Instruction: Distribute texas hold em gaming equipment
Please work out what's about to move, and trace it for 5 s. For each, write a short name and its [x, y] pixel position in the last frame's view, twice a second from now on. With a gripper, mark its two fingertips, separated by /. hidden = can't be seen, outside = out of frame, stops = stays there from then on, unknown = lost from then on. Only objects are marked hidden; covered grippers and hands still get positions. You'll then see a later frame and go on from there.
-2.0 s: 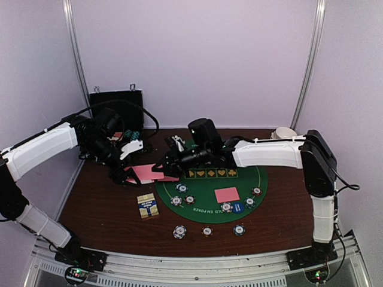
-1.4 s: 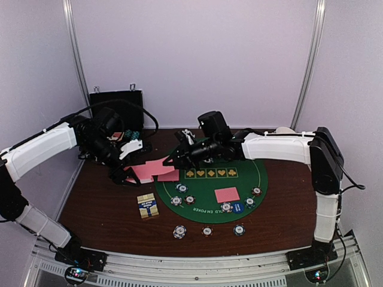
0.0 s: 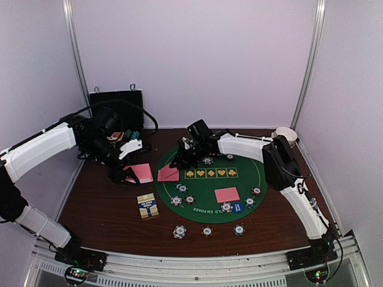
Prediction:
red-backed playing card: [138, 172] [138, 172] [138, 172] [138, 172] [138, 172] [138, 172] [139, 172] [146, 171] [149, 171] [159, 163] [174, 152]
robot's right gripper: [171, 167]/[172, 167] [173, 169]/[180, 172] [178, 164]/[190, 168] [156, 157]/[170, 166] [143, 167]/[157, 177] [134, 169]/[148, 180] [136, 172]/[147, 181] [144, 170]/[152, 178] [150, 168]/[155, 173] [156, 165]/[156, 165] [178, 148]/[178, 148]

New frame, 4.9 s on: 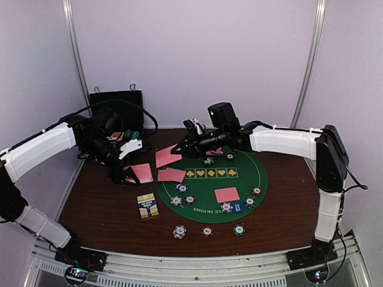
red-backed playing card: [168, 155] [211, 131] [212, 146] [207, 150] [206, 150] hidden hidden hidden hidden hidden hidden
red-backed playing card: [138, 172] [138, 172] [138, 172] [138, 172] [138, 172] [139, 169] [139, 168] [139, 168] [143, 167] [146, 167] [149, 165]
robot's right gripper: [172, 152]/[172, 152] [214, 128]/[214, 128] [216, 143]/[216, 143] [218, 142]/[222, 144] [214, 133]/[226, 138] [165, 159]/[178, 167] [147, 161]/[159, 172] [134, 166]/[146, 177] [142, 168]/[151, 176] [148, 164]/[154, 171] [154, 165]/[155, 167]

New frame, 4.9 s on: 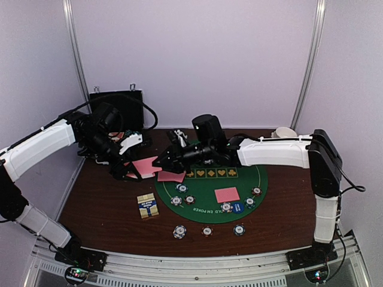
red-backed playing card: [147, 166] [159, 160] [193, 170] [226, 183] [226, 190] [227, 194] [227, 194] [227, 195] [228, 198] stops
robot's right gripper: [153, 165]/[155, 167] [163, 159]/[163, 159] [216, 165]/[216, 165] [230, 182]/[230, 182] [232, 189]/[233, 190] [234, 176]/[244, 178] [217, 182]/[225, 181] [218, 189]/[225, 187] [220, 194]/[227, 193] [205, 175]/[218, 172] [189, 170]/[211, 171]

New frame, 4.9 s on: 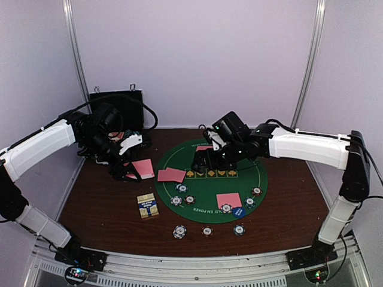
black ten playing card: [139, 168] [139, 168] [139, 168] [139, 168] [140, 168] [144, 167] [148, 167] [163, 159] [184, 146] [199, 153] hidden
robot's right gripper: [192, 169]/[214, 167] [173, 177]/[192, 185] [148, 165]/[163, 173] [142, 168]/[156, 178] [135, 168]/[147, 178] [143, 166]/[152, 175] [153, 164]/[156, 167] [159, 163]/[159, 163] [187, 142]/[187, 142] [199, 151]/[199, 151] [196, 159]/[196, 159]

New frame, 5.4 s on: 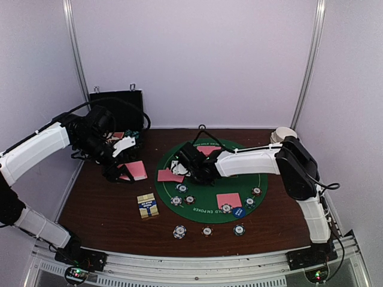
court playing card: [133, 170] [133, 170] [133, 170] [133, 170] [133, 170] [133, 170] [133, 170] [135, 170] [139, 169] [142, 168] [142, 167]
robot's right gripper: [195, 169]/[196, 168] [195, 182]/[202, 160] [205, 148]/[225, 138] [197, 163]/[217, 164] [173, 151]/[189, 164] [145, 164]/[159, 180] [131, 165]/[144, 182] [131, 167]/[141, 182] [139, 167]/[146, 177] [147, 164]/[151, 170] [148, 164]/[149, 166]

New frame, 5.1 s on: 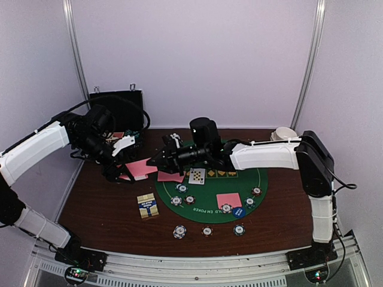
court playing card: [142, 167] [151, 157] [179, 147] [208, 156] hidden hidden hidden [206, 179] stops
robot's right gripper: [148, 164]/[149, 166] [152, 166]/[152, 166] [190, 127]/[190, 127] [213, 153]/[213, 153] [207, 168]/[207, 168] [207, 180]/[207, 176] [206, 188]/[210, 172] [207, 187]/[214, 166] [200, 159]/[220, 142] [168, 149]/[188, 154] [145, 158]/[160, 175]

